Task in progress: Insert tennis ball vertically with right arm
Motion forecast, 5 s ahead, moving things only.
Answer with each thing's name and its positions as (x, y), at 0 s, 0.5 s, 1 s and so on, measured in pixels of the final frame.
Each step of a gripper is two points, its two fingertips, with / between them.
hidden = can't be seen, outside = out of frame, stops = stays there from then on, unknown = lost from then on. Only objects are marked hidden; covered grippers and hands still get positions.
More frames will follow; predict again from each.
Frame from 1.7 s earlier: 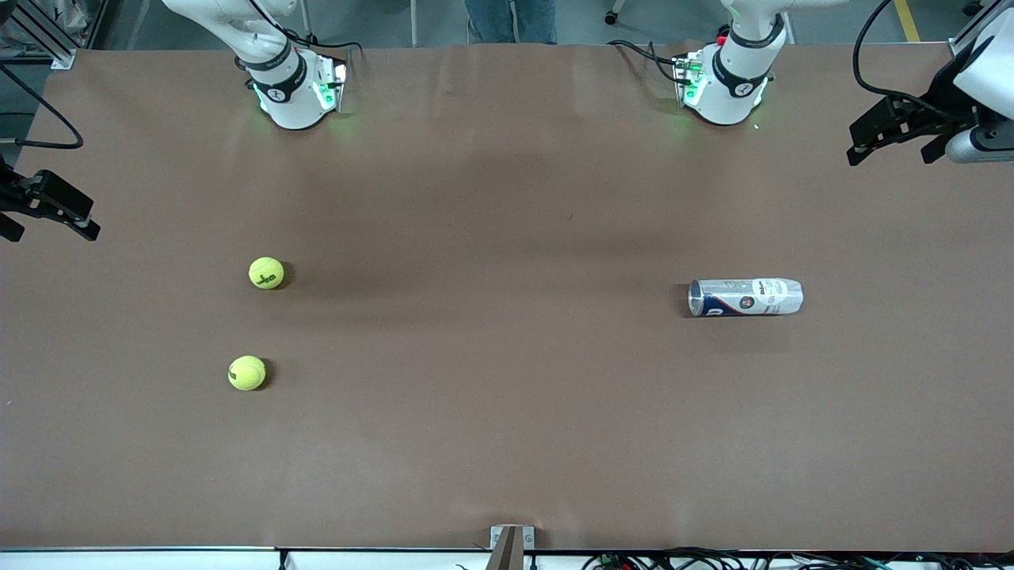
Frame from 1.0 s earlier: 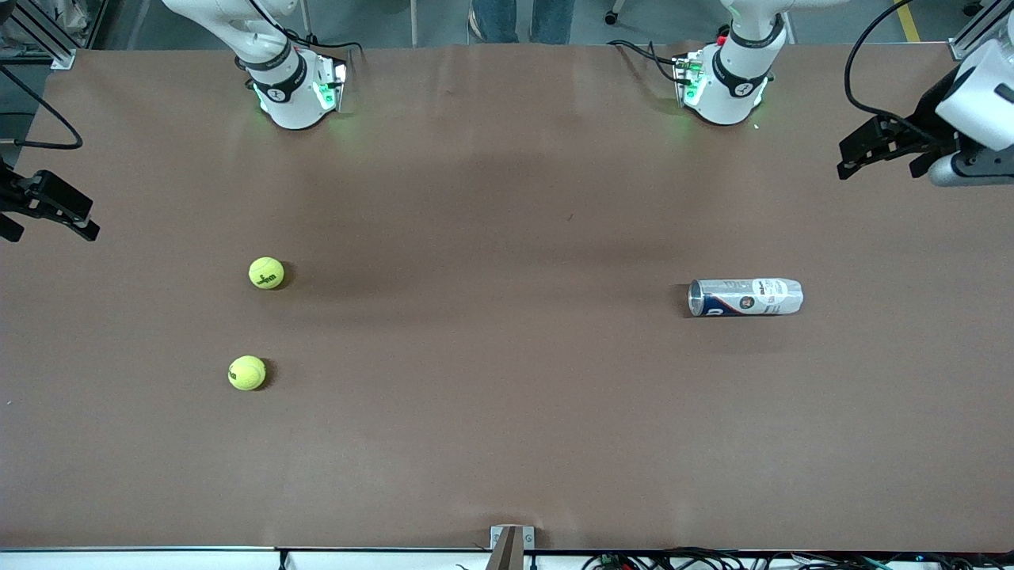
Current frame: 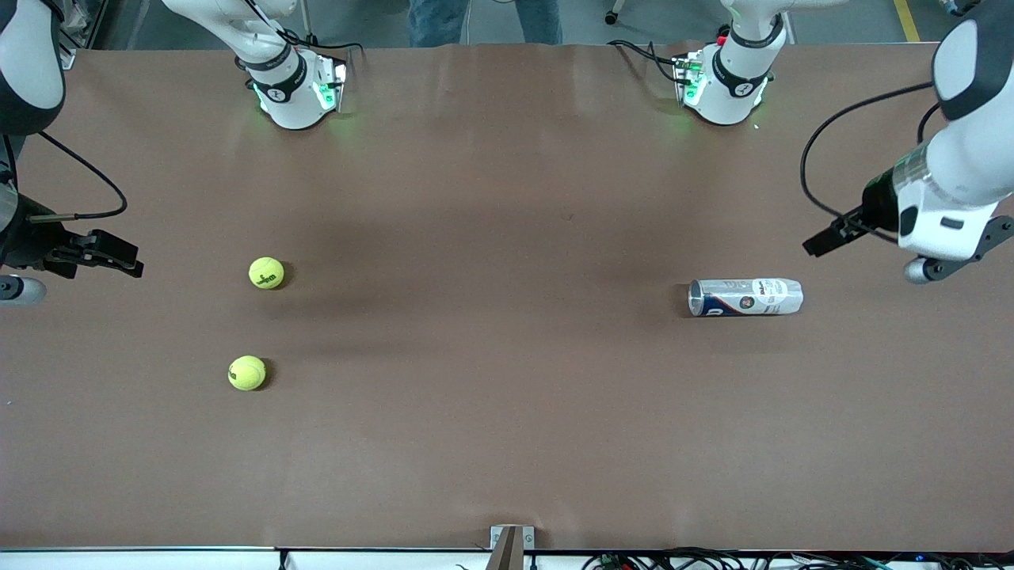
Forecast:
blue and white tennis ball can: (745, 296) (745, 296) (745, 296) (745, 296) (745, 295) (745, 294) (744, 293) (743, 292) (743, 291) (739, 295) (710, 304)
robot's left gripper: (809, 248)/(855, 219) (776, 295)/(804, 256) (763, 316)/(772, 273) (755, 319)/(754, 277) (749, 312)/(746, 271) (746, 308)/(745, 268) (751, 308)/(749, 269) (751, 309)/(748, 272) (750, 308)/(748, 275) (750, 308)/(747, 278) (719, 322)/(715, 290)
robot's right gripper: (76, 272)/(138, 271) (96, 283)/(155, 282) (105, 289)/(162, 288) (121, 314)/(175, 314) (136, 325)/(188, 324) (169, 344)/(217, 342) (190, 362)/(235, 360) (205, 371)/(248, 369) (214, 373)/(256, 372) (219, 371)/(261, 370) (226, 371)/(260, 370)

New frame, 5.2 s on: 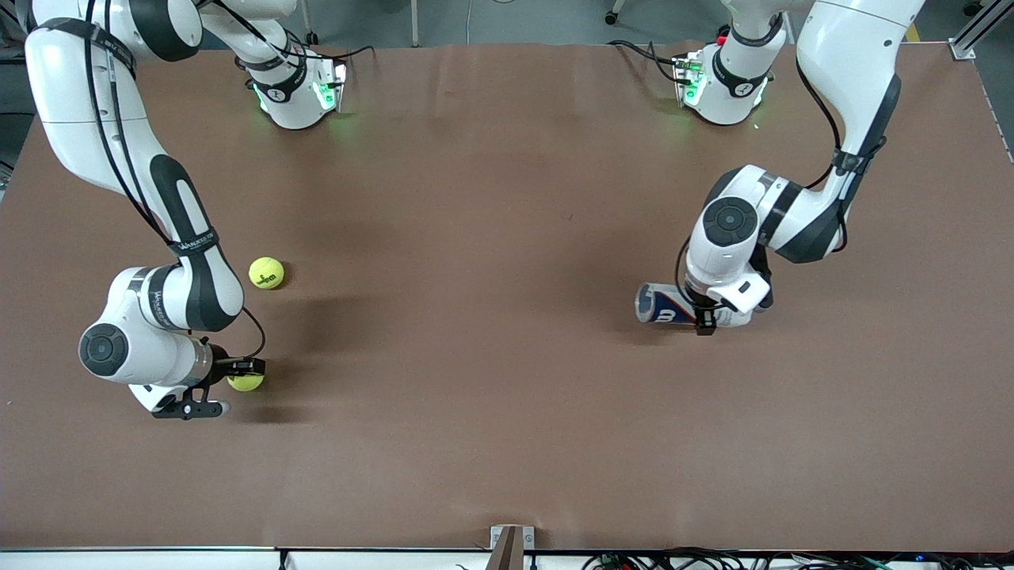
yellow tennis ball: (247, 372) (250, 346) (253, 319) (303, 283) (365, 252) (382, 251) (385, 252) (391, 253) (396, 258) hidden hidden
blue and white tennis ball can: (694, 307) (609, 302) (524, 296) (478, 295) (453, 292) (436, 280) stops
robot's left gripper: (699, 325)/(695, 293) (616, 321)/(617, 287) (524, 321)/(527, 288) (474, 323)/(476, 291) (455, 323)/(457, 292) (433, 305)/(438, 277) stops
robot's right gripper: (228, 371)/(258, 370) (230, 372)/(259, 371) (223, 333)/(255, 331) (312, 262)/(347, 264) (357, 242)/(388, 248) (370, 243)/(400, 251) (373, 243)/(403, 251) (372, 243)/(403, 251) (380, 248)/(412, 255) (345, 256)/(390, 267) (227, 272)/(275, 275)

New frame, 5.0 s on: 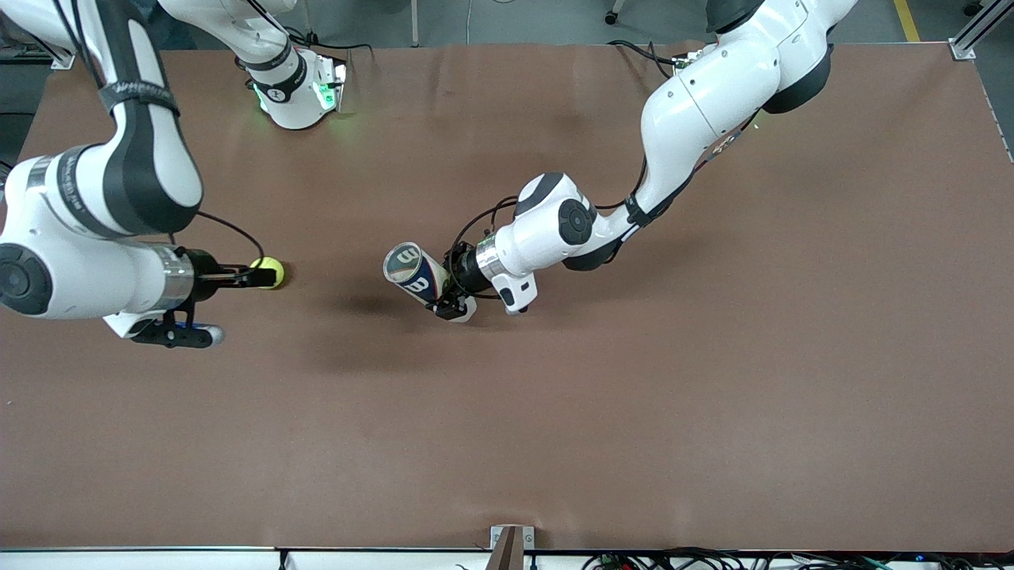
yellow tennis ball: (266, 272) (266, 272) (266, 272) (266, 272) (266, 272) (266, 269) (265, 266) (265, 262) (292, 250) (325, 236) (359, 222)
blue and white tennis ball can: (429, 282) (429, 282) (429, 283) (429, 283) (429, 283) (426, 278) (422, 272) stops
robot's left gripper: (428, 308)/(432, 280) (428, 308)/(431, 282) (428, 309)/(432, 282) (429, 311)/(432, 280) (428, 311)/(432, 279) (427, 309)/(431, 276) (423, 302)/(428, 270) (415, 290)/(420, 259) (413, 287)/(417, 257) (409, 283)/(413, 254) (416, 292)/(421, 263)
robot's right gripper: (221, 273)/(269, 275) (193, 277)/(234, 276) (224, 271)/(263, 268) (231, 272)/(270, 270) (244, 274)/(280, 272) (252, 273)/(288, 271) (263, 270)/(289, 268) (258, 263)/(284, 260) (250, 232)/(279, 228) (314, 215)/(345, 216) (348, 213)/(380, 215)

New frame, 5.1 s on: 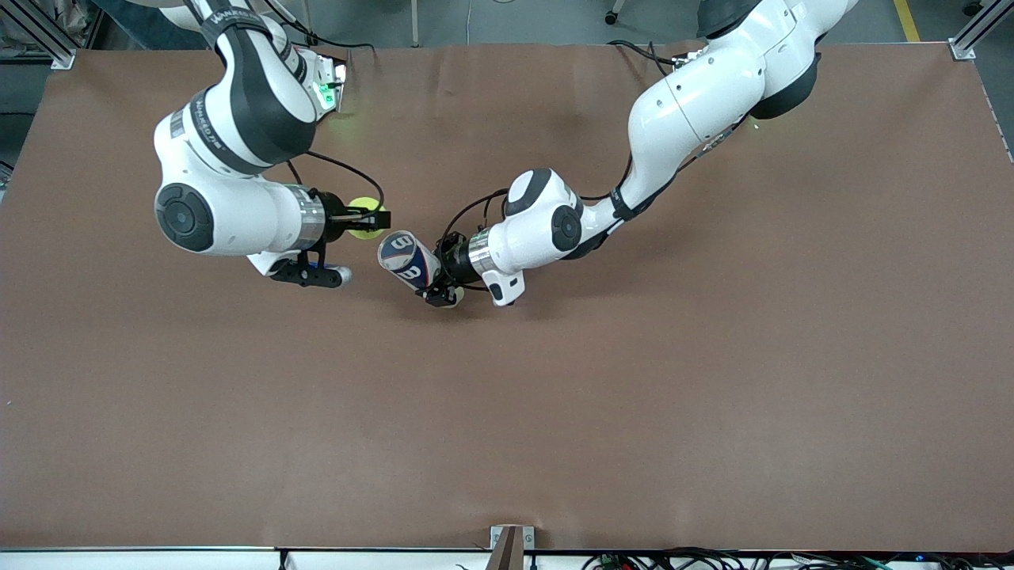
yellow tennis ball: (366, 218) (382, 236) (387, 244) (394, 247) (421, 263) (431, 256) (434, 253) (436, 250) (442, 253) (448, 255) (454, 258)
blue and white tennis ball can: (420, 268) (421, 266) (425, 268) (425, 268) (427, 267) (435, 260) (437, 257) (439, 253) (444, 255) (450, 257) (456, 260)
robot's left gripper: (417, 293)/(422, 265) (417, 290)/(422, 262) (422, 292)/(427, 263) (421, 291)/(426, 263) (424, 290)/(430, 261) (433, 286)/(441, 259) (431, 277)/(440, 251) (432, 276)/(441, 250) (434, 273)/(443, 246) (437, 277)/(447, 246) (448, 289)/(460, 251)
robot's right gripper: (356, 216)/(387, 218) (373, 234)/(404, 237) (377, 240)/(408, 243) (375, 240)/(411, 244) (367, 241)/(412, 246) (295, 225)/(344, 232) (225, 178)/(279, 180) (154, 163)/(212, 163) (92, 192)/(154, 191) (45, 220)/(110, 222) (16, 218)/(87, 220)

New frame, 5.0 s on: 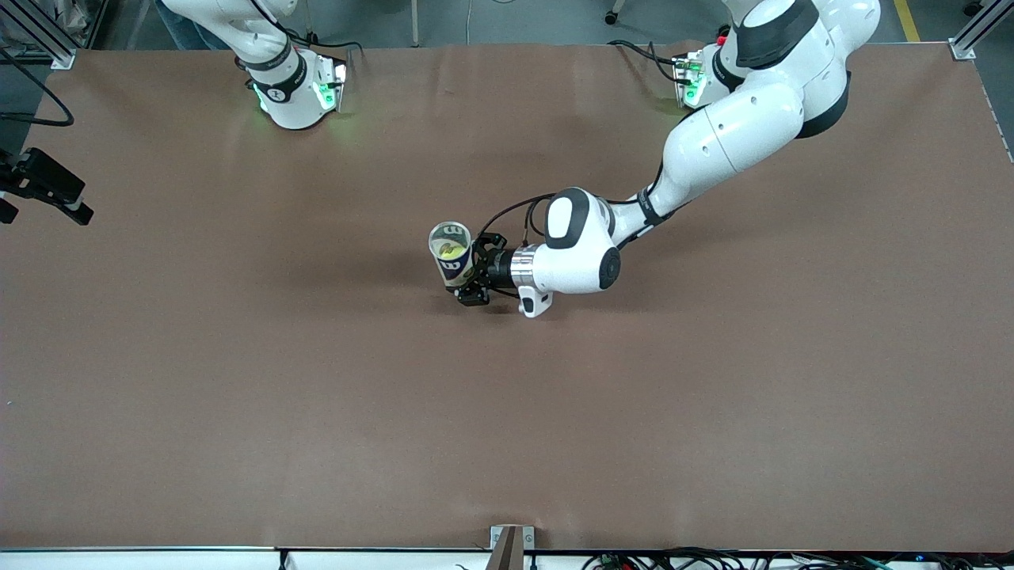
robot's left gripper: (448, 288)/(460, 250) (467, 288)/(477, 250) (493, 300)/(502, 261) (540, 319)/(552, 281) (627, 339)/(648, 305) (717, 353)/(749, 330) (777, 348)/(818, 332) (791, 306)/(843, 294) (859, 259)/(919, 251) (864, 236)/(930, 235) (884, 206)/(953, 206)
robot's right gripper: (17, 218)/(87, 219) (9, 216)/(81, 218) (14, 201)/(88, 204) (25, 198)/(97, 198) (27, 197)/(100, 197) (25, 198)/(98, 197) (15, 201)/(87, 201) stops

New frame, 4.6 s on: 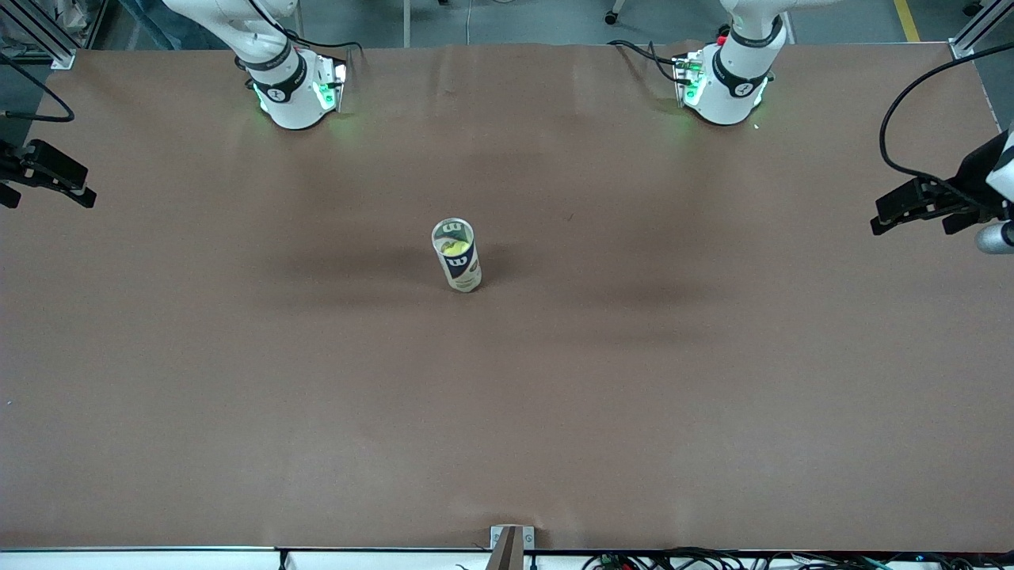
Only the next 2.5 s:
robot's left gripper: (876, 229)/(942, 228) (884, 199)/(954, 198) (887, 175)/(954, 175) (884, 170)/(951, 170) (881, 169)/(950, 169) (866, 165)/(936, 167)

